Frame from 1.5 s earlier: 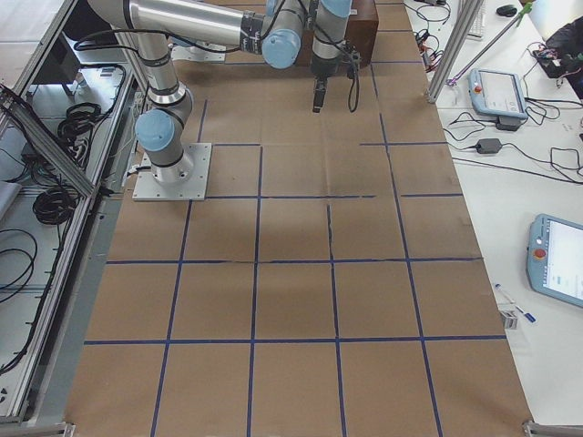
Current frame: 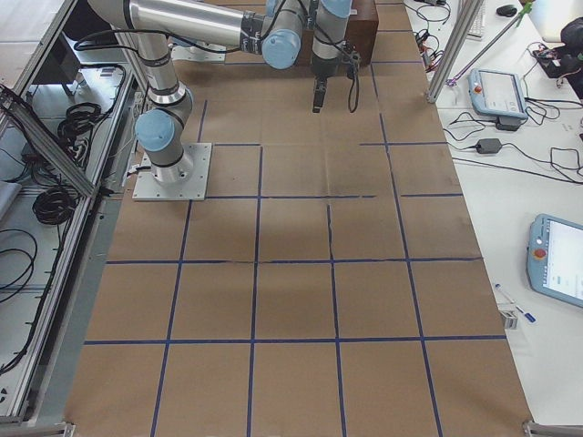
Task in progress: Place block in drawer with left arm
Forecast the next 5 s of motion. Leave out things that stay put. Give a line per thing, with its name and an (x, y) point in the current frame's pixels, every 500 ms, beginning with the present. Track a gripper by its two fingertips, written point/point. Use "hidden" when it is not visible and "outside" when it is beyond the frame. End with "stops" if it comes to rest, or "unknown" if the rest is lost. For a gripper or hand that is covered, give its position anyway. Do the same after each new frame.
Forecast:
robot's left gripper: outside/(315, 1) outside outside outside outside outside outside outside outside stops

